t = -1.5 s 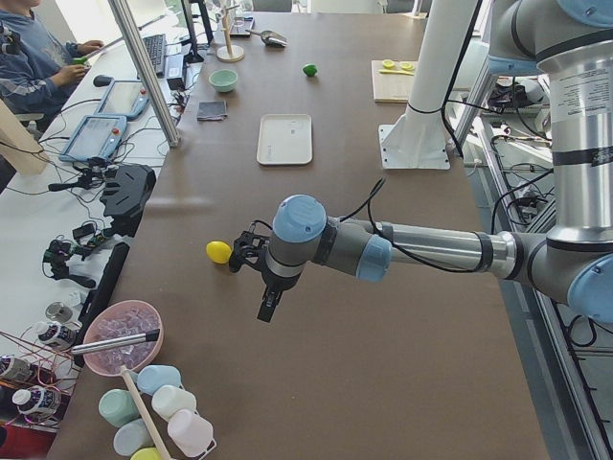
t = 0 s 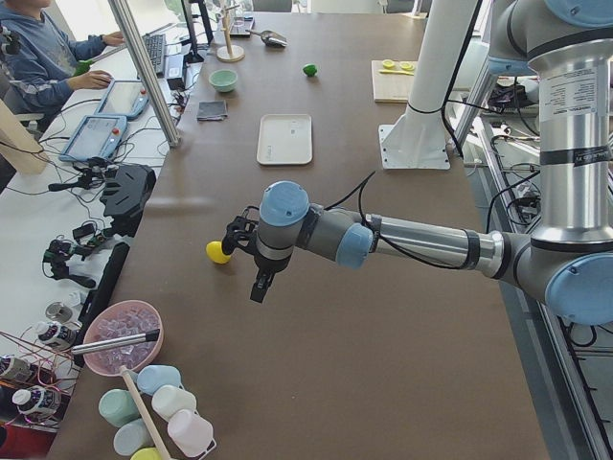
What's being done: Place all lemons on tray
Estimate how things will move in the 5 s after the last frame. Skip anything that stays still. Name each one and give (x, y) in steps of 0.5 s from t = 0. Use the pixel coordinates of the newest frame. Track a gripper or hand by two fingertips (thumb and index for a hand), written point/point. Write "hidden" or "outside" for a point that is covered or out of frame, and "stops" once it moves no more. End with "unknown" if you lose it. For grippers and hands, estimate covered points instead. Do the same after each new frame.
green lemon: (309, 70) (309, 70) (309, 70) (309, 70) (309, 70) (309, 70) (307, 74) (304, 80) (300, 85) (301, 96) (302, 109)
hand on the right: (119, 41)/(126, 37) (119, 41)/(126, 37) (132, 36)/(141, 34) (145, 31)/(154, 32) (148, 35)/(157, 36) (151, 39)/(161, 39) (143, 39)/(152, 38) (130, 38)/(138, 34) (118, 36)/(125, 31) (115, 38)/(122, 32) (118, 40)/(125, 36)
robot's left gripper: (259, 297)/(272, 267) (255, 283)/(267, 254) (237, 264)/(249, 237) (227, 253)/(239, 229) (223, 242)/(236, 219) (222, 240)/(234, 217) (221, 246)/(233, 223) (220, 257)/(232, 235) (219, 261)/(233, 240) (215, 267)/(230, 247) (215, 261)/(228, 244)
robot's right gripper: (313, 0)/outside (312, 10)/(309, 4) (307, 28)/(306, 22) (308, 48)/(307, 41) (305, 62)/(303, 54) (309, 70)/(307, 62) (310, 74)/(307, 68) (308, 74)/(307, 71) (298, 85)/(298, 81) (301, 102)/(301, 97) (301, 113)/(301, 109)

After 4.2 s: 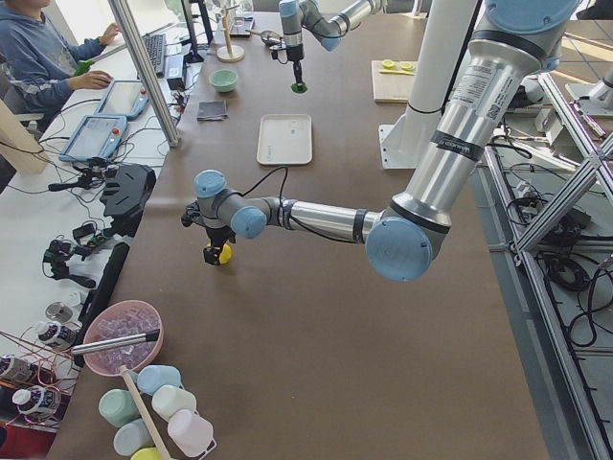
yellow lemon: (218, 252) (218, 252) (218, 246) (228, 216) (247, 180) (264, 165) (281, 150) hidden hidden (282, 153) (282, 153)
green lemon: (299, 87) (302, 102) (301, 112) (296, 118) (291, 123) hidden hidden hidden (292, 123) stops
hand on the right: (113, 35)/(120, 30) (116, 39)/(124, 34) (118, 41)/(125, 37) (118, 41)/(125, 37) (118, 41)/(125, 37) (118, 41)/(125, 37) (118, 41)/(125, 37) (116, 37)/(124, 35) (118, 34)/(126, 33) (131, 38)/(140, 36) (138, 40)/(147, 37)
robot's left gripper: (217, 264)/(232, 244) (214, 265)/(229, 246) (215, 258)/(227, 242) (219, 225)/(227, 211) (256, 178)/(259, 164) (282, 155)/(283, 142) (285, 152)/(286, 139) (277, 165)/(279, 146) (255, 211)/(265, 191) (251, 274)/(264, 250) (259, 294)/(271, 265)
robot's right gripper: (298, 91)/(298, 88) (302, 107)/(302, 102) (300, 116)/(300, 111) (295, 119)/(295, 114) (291, 120)/(291, 110) (280, 105)/(281, 96) (276, 86)/(277, 79) (274, 75)/(274, 68) (276, 56)/(275, 49) (286, 38)/(285, 30) (292, 27)/(291, 20)

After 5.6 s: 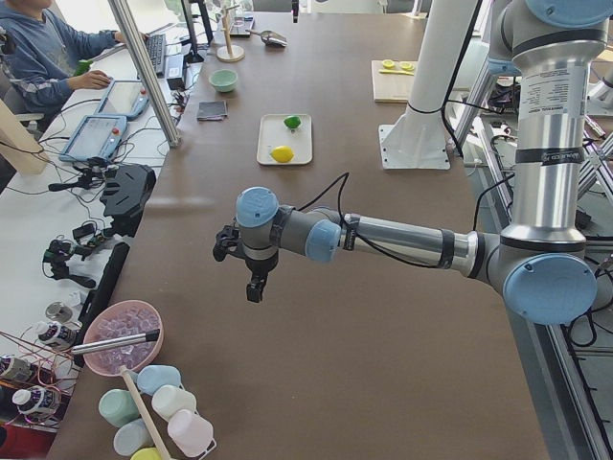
hand on the left: (99, 71)/(111, 78) (99, 71)/(111, 78) (99, 71)/(111, 78) (99, 71)/(111, 78) (99, 71)/(111, 78) (99, 70)/(112, 77) (99, 70)/(112, 77) (99, 70)/(112, 77) (99, 70)/(112, 77) (95, 72)/(108, 77) (87, 77)/(96, 79)
hand on the right: (138, 40)/(147, 37) (138, 40)/(147, 37) (138, 40)/(147, 37) (138, 40)/(147, 37) (138, 40)/(147, 37) (138, 40)/(147, 37) (138, 40)/(147, 37) (138, 40)/(147, 37) (130, 40)/(140, 37) (119, 42)/(130, 39) (104, 51)/(113, 48)
robot's left gripper: (258, 298)/(269, 269) (258, 299)/(269, 270) (259, 304)/(269, 274) (259, 305)/(270, 275) (257, 301)/(268, 272) (256, 306)/(267, 277) (257, 307)/(267, 277) (257, 310)/(268, 281) stops

